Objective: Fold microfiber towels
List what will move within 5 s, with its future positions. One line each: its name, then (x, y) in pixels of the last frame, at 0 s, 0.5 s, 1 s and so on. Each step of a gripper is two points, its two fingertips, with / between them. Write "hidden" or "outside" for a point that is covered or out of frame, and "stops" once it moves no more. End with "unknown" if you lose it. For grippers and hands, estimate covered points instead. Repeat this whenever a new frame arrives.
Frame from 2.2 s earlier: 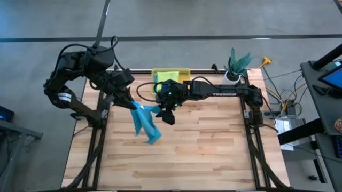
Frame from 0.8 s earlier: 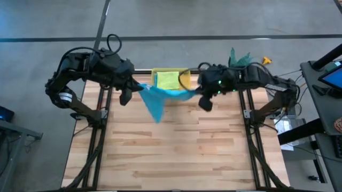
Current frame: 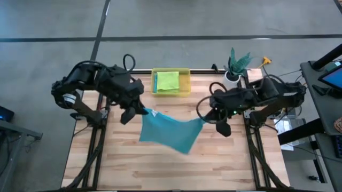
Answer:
blue microfiber towel: (172, 131) (176, 129) (178, 123) (179, 125) (179, 129) (179, 130) stops
robot's left gripper: (148, 113)/(148, 113) (149, 108)/(149, 108) (153, 102)/(153, 102) (154, 105)/(154, 105) (155, 115)/(155, 115) (156, 125)/(156, 125) (158, 128)/(158, 128) (158, 133)/(158, 133) (159, 134)/(159, 134) (159, 137)/(159, 137) (159, 137)/(159, 137)
robot's right gripper: (203, 117)/(203, 117) (200, 100)/(200, 100) (200, 99)/(200, 99) (199, 102)/(199, 102) (202, 115)/(202, 115) (202, 122)/(202, 122) (204, 123)/(204, 123) (201, 124)/(201, 124) (202, 126)/(202, 126) (202, 128)/(202, 128) (202, 129)/(202, 129)

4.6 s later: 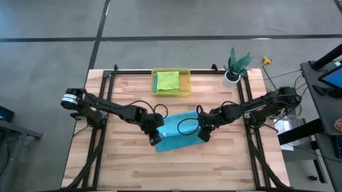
robot's left gripper: (159, 137)/(159, 137) (159, 137)/(159, 137) (159, 137)/(159, 137) (159, 139)/(159, 139) (158, 139)/(158, 139) (158, 139)/(158, 139) (157, 140)/(158, 141) (157, 139)/(158, 142) (160, 128)/(162, 131) (165, 143)/(167, 146) (165, 149)/(166, 153)
robot's right gripper: (202, 129)/(202, 129) (202, 129)/(202, 129) (202, 129)/(202, 129) (202, 131)/(202, 131) (202, 131)/(202, 131) (202, 132)/(203, 130) (201, 133)/(203, 128) (202, 137)/(204, 132) (197, 128)/(200, 123) (193, 136)/(195, 133) (194, 139)/(195, 136)

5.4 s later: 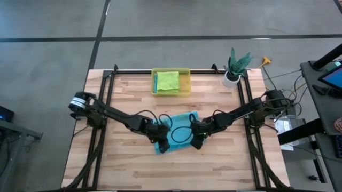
robot's left gripper: (167, 142)/(169, 146) (163, 141)/(165, 145) (164, 146)/(165, 150) (163, 146)/(164, 150) (164, 144)/(164, 148) (163, 145)/(163, 149) (160, 145)/(160, 150) (161, 146)/(161, 150) (162, 149)/(162, 150) (165, 151)/(165, 151) (163, 155)/(163, 155)

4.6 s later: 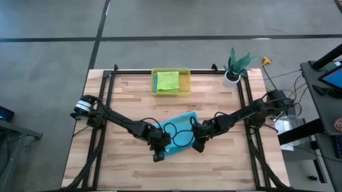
blue microfiber towel: (177, 135) (177, 136) (177, 137) (177, 137) (177, 137) (177, 137) (176, 136) (175, 134) (174, 132) (169, 129) (163, 128)
robot's left gripper: (165, 151)/(165, 151) (163, 155)/(163, 156) (159, 155)/(159, 158) (159, 136)/(159, 139) (160, 123)/(161, 126) (157, 120)/(158, 123) (157, 116)/(157, 119) (157, 116)/(157, 119) (156, 113)/(156, 116) (145, 100)/(146, 102) (140, 92)/(141, 94)
robot's right gripper: (195, 142)/(196, 139) (196, 142)/(197, 139) (196, 142)/(198, 139) (195, 131)/(197, 130) (197, 126)/(201, 125) (194, 130)/(197, 129) (194, 130)/(195, 129) (196, 127)/(196, 127) (185, 119)/(185, 119) (170, 111)/(170, 111) (166, 117)/(166, 117)

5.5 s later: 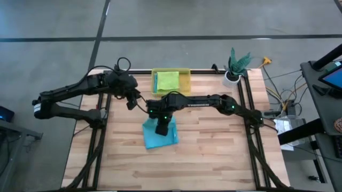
blue microfiber towel: (160, 132) (160, 134) (161, 134) (161, 134) (161, 135) (162, 137) stops
robot's left gripper: (140, 93)/(141, 96) (140, 95)/(141, 98) (136, 98)/(138, 100) (137, 97)/(138, 100) (137, 100)/(138, 103) (140, 102)/(141, 105) (141, 105)/(142, 108) (141, 106)/(142, 109) (136, 104)/(137, 106) (131, 102)/(132, 104) (133, 102)/(134, 104)
robot's right gripper: (161, 126)/(161, 126) (161, 133)/(161, 133) (163, 135)/(163, 135) (164, 135)/(164, 135) (163, 141)/(164, 138) (164, 147)/(166, 142) (166, 148)/(167, 142) (167, 137)/(168, 130) (162, 128)/(165, 123) (167, 132)/(170, 127) (162, 132)/(164, 129)

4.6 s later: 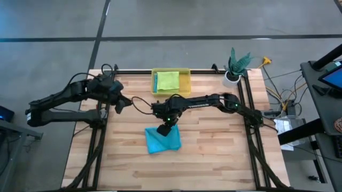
blue microfiber towel: (163, 139) (163, 140) (161, 143) (161, 147) stops
robot's left gripper: (131, 102)/(132, 104) (133, 103)/(134, 105) (132, 103)/(134, 105) (132, 103)/(133, 105) (133, 104)/(134, 106) (133, 107)/(134, 108) (133, 124)/(133, 127) (141, 141)/(140, 143) (149, 148)/(148, 150) (149, 150)/(148, 152) (159, 159)/(157, 161)
robot's right gripper: (166, 133)/(169, 128) (162, 133)/(164, 131) (151, 141)/(151, 140) (157, 152)/(157, 152) (154, 153)/(156, 150) (175, 156)/(178, 150) (177, 150)/(182, 146) (178, 152)/(183, 154) (172, 153)/(177, 156) (174, 154)/(178, 157) (173, 151)/(177, 153)

